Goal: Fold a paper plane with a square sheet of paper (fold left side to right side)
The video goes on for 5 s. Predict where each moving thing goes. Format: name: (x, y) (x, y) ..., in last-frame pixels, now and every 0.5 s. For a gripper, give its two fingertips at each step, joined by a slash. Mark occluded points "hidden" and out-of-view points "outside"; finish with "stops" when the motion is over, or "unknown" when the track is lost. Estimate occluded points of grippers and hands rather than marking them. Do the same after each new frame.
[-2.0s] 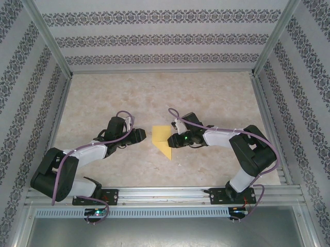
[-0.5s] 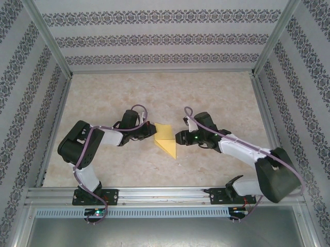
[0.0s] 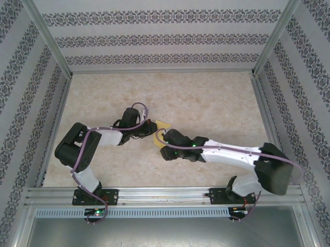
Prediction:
robot's left gripper: (158, 129)/(159, 129) (158, 129)/(158, 129) (159, 128)/(159, 128) (157, 129)/(159, 128) (137, 123)/(140, 122) (141, 132)/(144, 131) (153, 142)/(157, 140) (159, 140)/(164, 139) stops
robot's right gripper: (165, 151)/(173, 147) (164, 150)/(172, 146) (166, 150)/(171, 147) (169, 148)/(169, 148) (169, 148)/(169, 148) (169, 150)/(169, 150) (168, 150)/(168, 150) (168, 151)/(168, 151) (168, 151)/(168, 151) (167, 151)/(168, 151) (168, 143)/(171, 144)

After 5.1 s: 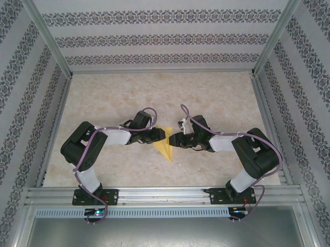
robot's left gripper: (160, 139)/(165, 137) (160, 139)/(165, 137) (160, 139)/(165, 137) (160, 139)/(165, 137) (160, 139)/(165, 137) (160, 139)/(165, 137) (159, 139)/(165, 137) (159, 138)/(165, 136) (162, 135)/(166, 134) (166, 138)/(167, 138) (164, 139)/(165, 139)

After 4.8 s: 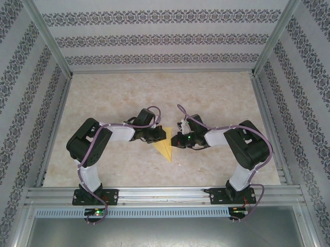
robot's right gripper: (170, 145)/(170, 145) (170, 145)/(170, 145) (171, 139)/(174, 140) (166, 151)/(166, 151) (166, 156)/(166, 156) (166, 158)/(166, 158) (167, 159)/(167, 159) (167, 160)/(167, 160) (169, 158)/(169, 158) (167, 150)/(167, 150) (168, 152)/(168, 152)

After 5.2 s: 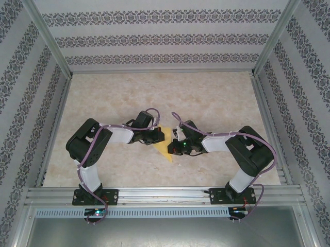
robot's left gripper: (164, 139)/(164, 139) (163, 135)/(163, 135) (164, 141)/(164, 141) (163, 142)/(163, 142) (163, 140)/(163, 140) (160, 133)/(160, 133) (158, 128)/(158, 128) (151, 119)/(151, 119) (162, 126)/(162, 126) (166, 134)/(166, 134) (164, 136)/(165, 136)

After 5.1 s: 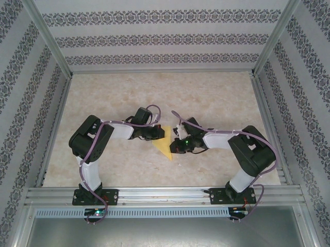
robot's right gripper: (170, 151)/(170, 151) (165, 149)/(165, 149) (163, 147)/(163, 147) (164, 150)/(164, 150) (167, 155)/(167, 155) (165, 151)/(165, 151) (166, 152)/(166, 152) (166, 154)/(167, 154) (168, 157)/(168, 157) (170, 160)/(170, 160) (172, 155)/(175, 155)

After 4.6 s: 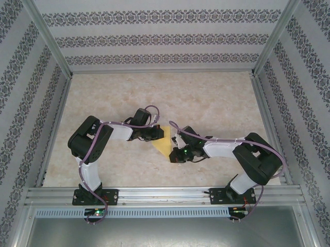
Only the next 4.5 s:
yellow folded paper: (162, 139) (162, 139) (162, 139) (161, 139) (169, 118) (164, 111) (158, 113) (158, 113) (160, 112) (161, 111)
robot's left gripper: (164, 136)/(164, 136) (163, 135)/(164, 135) (158, 119)/(161, 119) (146, 121)/(149, 121) (139, 112)/(145, 112) (150, 107)/(152, 109) (156, 109)/(158, 111) (156, 109)/(157, 110) stops
robot's right gripper: (170, 161)/(170, 161) (173, 150)/(177, 151) (169, 142)/(174, 142) (166, 140)/(167, 140) (172, 123)/(172, 123) (173, 113)/(173, 113) (166, 117)/(166, 117) (165, 117)/(165, 117) (166, 116)/(166, 115) (173, 122)/(179, 119)

